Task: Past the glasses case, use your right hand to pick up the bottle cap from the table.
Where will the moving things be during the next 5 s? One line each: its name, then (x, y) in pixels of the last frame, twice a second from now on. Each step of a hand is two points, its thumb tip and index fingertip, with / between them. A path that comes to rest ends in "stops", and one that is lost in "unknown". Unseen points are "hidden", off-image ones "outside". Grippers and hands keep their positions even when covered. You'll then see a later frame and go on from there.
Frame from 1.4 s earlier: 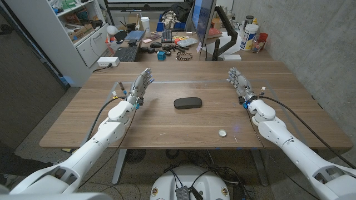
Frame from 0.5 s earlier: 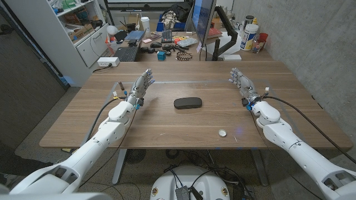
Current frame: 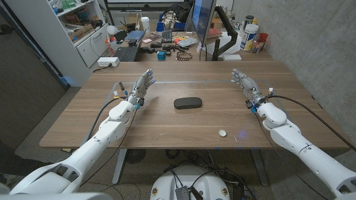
left robot hand: (148, 72)/(151, 69) (149, 71)/(152, 69) (151, 71)/(154, 69) (152, 71)/(155, 69) (153, 71)/(156, 69) (154, 70)/(157, 69) (155, 70)/(159, 68) stops
right robot hand: (236, 73)/(235, 69) (238, 73)/(236, 69) (239, 74)/(237, 70) (240, 75)/(237, 71) (239, 79)/(237, 73) (238, 84)/(235, 77) (236, 88)/(233, 81) (234, 92)/(232, 84) (232, 95)/(231, 87) (232, 98)/(231, 89) (232, 102)/(232, 91)

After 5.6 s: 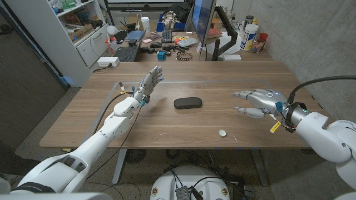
right robot hand: (234, 108)/(233, 94) (236, 113)/(233, 97) (236, 117)/(233, 101) (236, 121)/(232, 104) (236, 124)/(232, 106) (234, 127)/(230, 109) (232, 129)/(228, 111) (231, 130)/(225, 114) (228, 131)/(222, 116) (227, 132)/(218, 118) (224, 133)/(215, 119)

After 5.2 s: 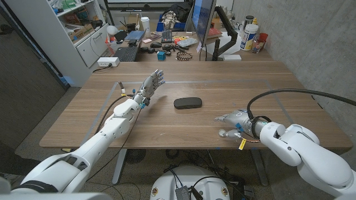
small white bottle cap: (222, 133) (222, 133) (222, 133) (222, 133) (222, 133) (222, 133) (222, 132) (221, 132) (220, 129) (220, 124) (222, 119)
right robot hand: (223, 134)/(214, 119) (224, 135)/(214, 120) (224, 135)/(215, 121) (224, 136)/(214, 122) (223, 137)/(213, 124) (222, 138)/(213, 127) (221, 136)/(214, 129) (219, 134)/(216, 131) (218, 131)/(215, 128) (218, 126)/(215, 122) (220, 121)/(216, 117)

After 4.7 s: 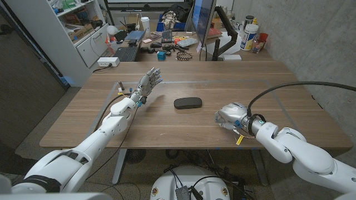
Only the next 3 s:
small white bottle cap: (221, 121) (223, 116) (225, 112) (227, 108) (228, 105) (228, 102) (228, 99)
right robot hand: (219, 124)/(215, 120) (221, 119)/(217, 115) (223, 115)/(220, 111) (225, 111)/(221, 107) (226, 108)/(222, 103) (226, 104)/(222, 100) (226, 101)/(223, 97)

